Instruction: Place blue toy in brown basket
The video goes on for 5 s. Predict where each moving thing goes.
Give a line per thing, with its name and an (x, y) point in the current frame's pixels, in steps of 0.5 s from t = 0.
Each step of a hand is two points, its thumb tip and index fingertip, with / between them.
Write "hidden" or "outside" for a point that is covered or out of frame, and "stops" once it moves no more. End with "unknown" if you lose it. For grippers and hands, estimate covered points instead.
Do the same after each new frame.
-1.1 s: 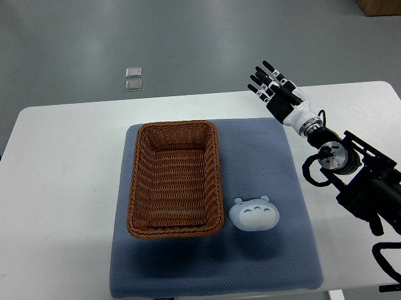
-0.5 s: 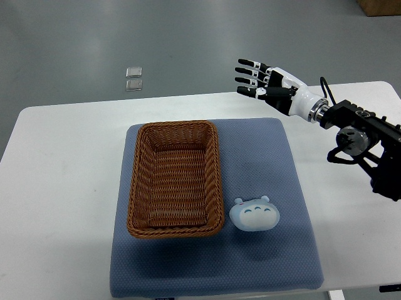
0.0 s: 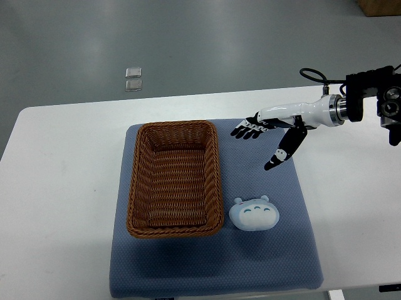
light blue plush toy: (254, 214) (254, 214) (254, 214) (254, 214) (255, 212) (247, 190) (217, 154) (174, 157) (169, 172) (171, 176) (172, 172)
black and white robot hand: (266, 167)/(232, 134) (270, 194)/(235, 160) (274, 220)/(238, 186) (272, 228)/(239, 197) (268, 223)/(243, 197) (255, 195)/(240, 173) (226, 157)/(212, 136) (180, 160)/(169, 141) (176, 177)/(163, 157) (182, 181)/(162, 158) (189, 156)/(166, 126)

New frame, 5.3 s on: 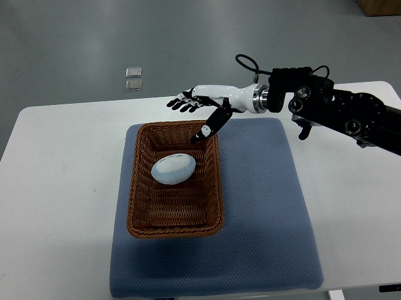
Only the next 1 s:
black and white robot hand: (192, 140)/(168, 106) (221, 56)/(218, 52) (261, 80)/(252, 69)

